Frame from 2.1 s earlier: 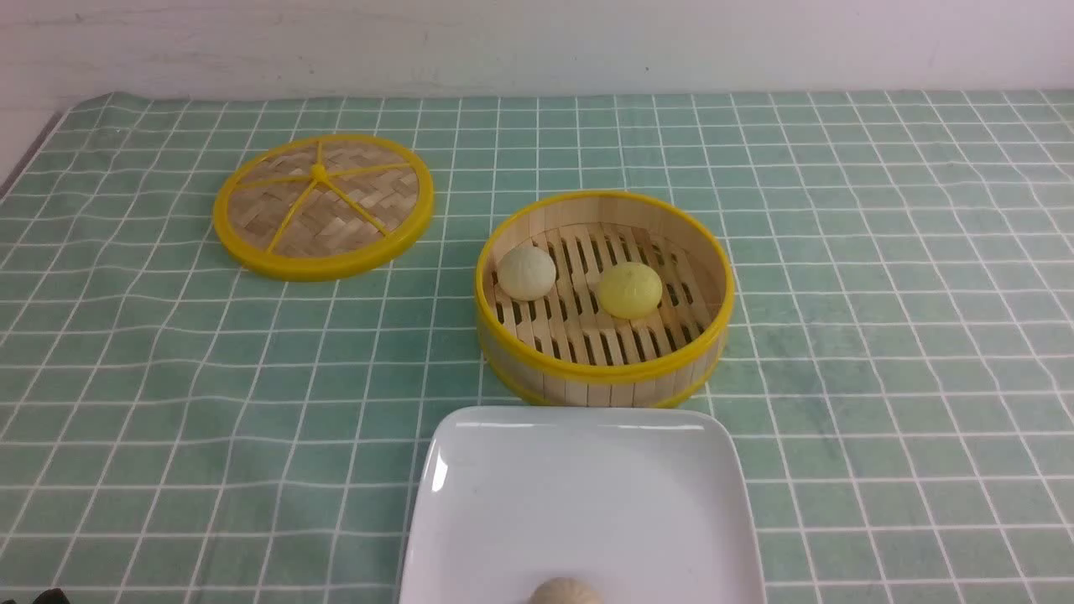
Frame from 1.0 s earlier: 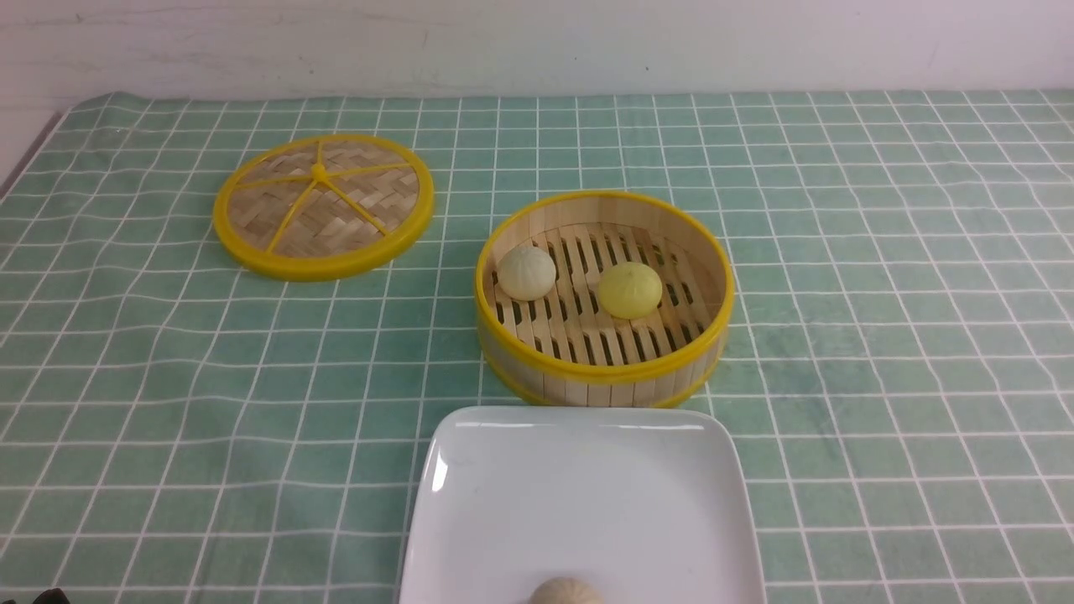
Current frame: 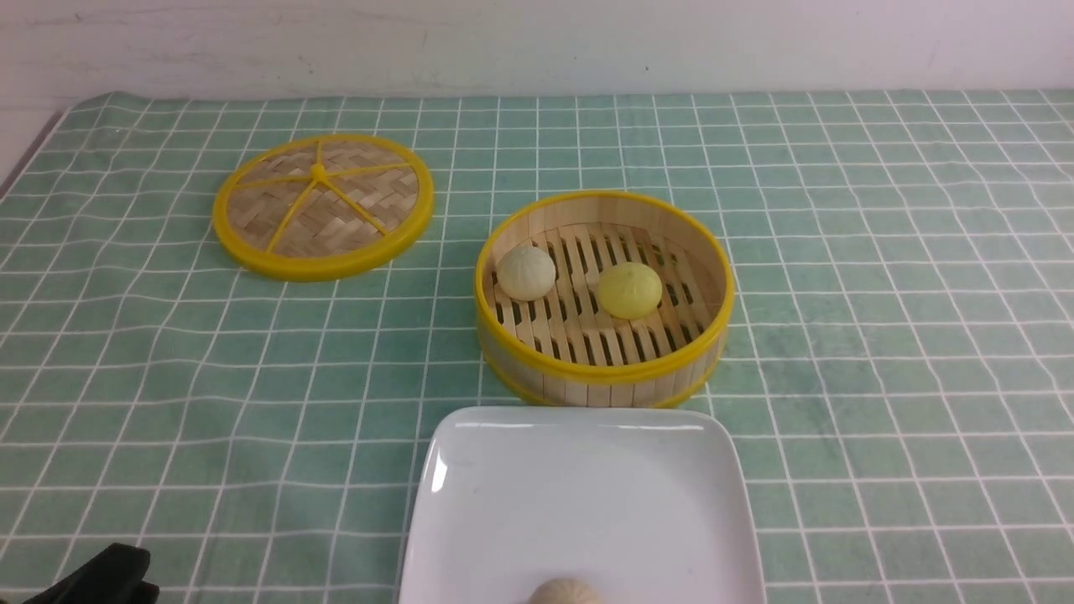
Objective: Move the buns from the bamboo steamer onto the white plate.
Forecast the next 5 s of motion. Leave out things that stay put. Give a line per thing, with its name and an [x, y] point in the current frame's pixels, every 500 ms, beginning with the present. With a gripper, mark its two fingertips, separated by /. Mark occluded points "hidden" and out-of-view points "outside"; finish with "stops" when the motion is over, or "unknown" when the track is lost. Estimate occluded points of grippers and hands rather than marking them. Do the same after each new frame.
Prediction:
yellow bun: [629, 290] [629, 290] [629, 290] [629, 290] [628, 291] [626, 293] [624, 294] [646, 296] [706, 296] [692, 411] [643, 522]
robot's left gripper: [135, 591]/[129, 560] [74, 520]/[70, 492] [187, 592]/[194, 588] [256, 584]/[256, 584] [253, 566]/[254, 565] [249, 554]/[253, 552] [244, 538]/[250, 536] [242, 534]/[250, 529] [243, 545]/[254, 539] [235, 553]/[250, 545] [237, 594]/[256, 585]
robot's right gripper: outside outside outside [835, 387]/[836, 387] [710, 334]/[714, 333] [606, 263]/[622, 260] [611, 248]/[649, 237] [610, 292]/[631, 286] [706, 137]/[709, 136] [663, 461]/[666, 459] [583, 527]/[614, 510]

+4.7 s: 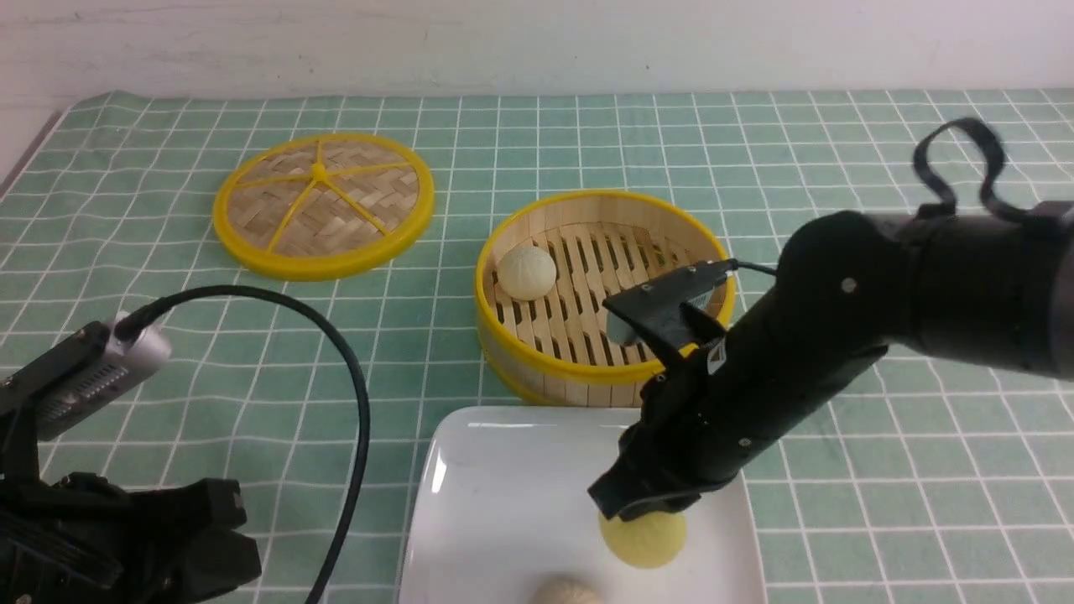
white bun: [527, 272] [527, 272] [527, 272] [527, 272] [527, 272] [527, 272] [527, 272] [530, 271] [508, 191] [472, 289] [482, 473]
robot's left gripper: [235, 566]/[252, 557] [235, 597]/[256, 586] [226, 600]/[250, 589] [198, 570]/[224, 561] [273, 319]/[273, 319] [463, 252]/[479, 251] [490, 253]/[546, 266] [513, 264]/[552, 272] [533, 176]/[536, 177] [427, 242]/[431, 243] [479, 469]/[484, 469]
robot's right gripper: [614, 504]/[620, 500] [590, 517]/[641, 485] [727, 279]/[767, 263] [1022, 338]/[1022, 338] outside outside outside outside outside outside outside

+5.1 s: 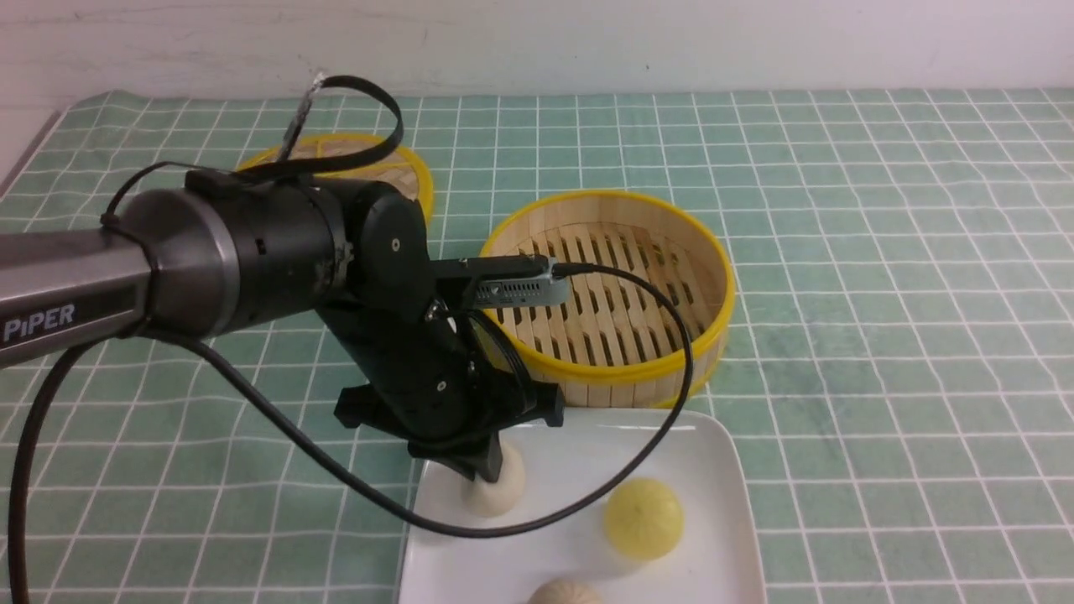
white bun: [492, 476] [500, 473] [512, 492] stops
robot's left gripper: [487, 470]/[492, 470] [478, 460]/[517, 460] [485, 367]/[546, 366] [505, 362]/[517, 362] [506, 369]/[506, 369] [493, 374]/[494, 374] [402, 258]/[403, 258] [23, 308]/[25, 309] [78, 335]/[80, 336] [87, 345]/[91, 346] [114, 474]/[119, 474]

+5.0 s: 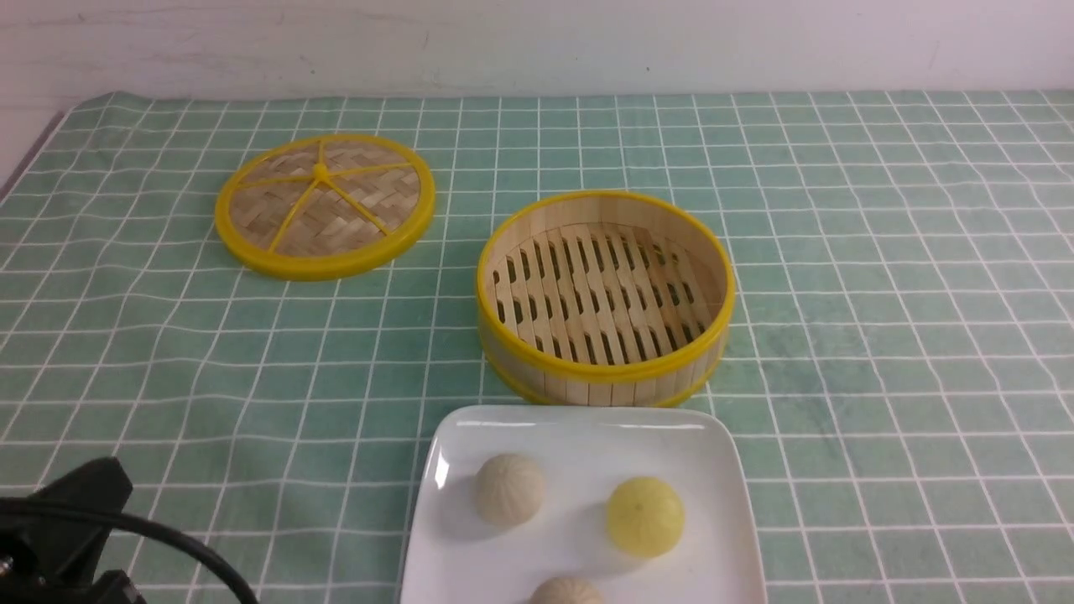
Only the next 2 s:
robot's left gripper: [114, 474]/[119, 474] [38, 583]/[46, 582] outside outside outside

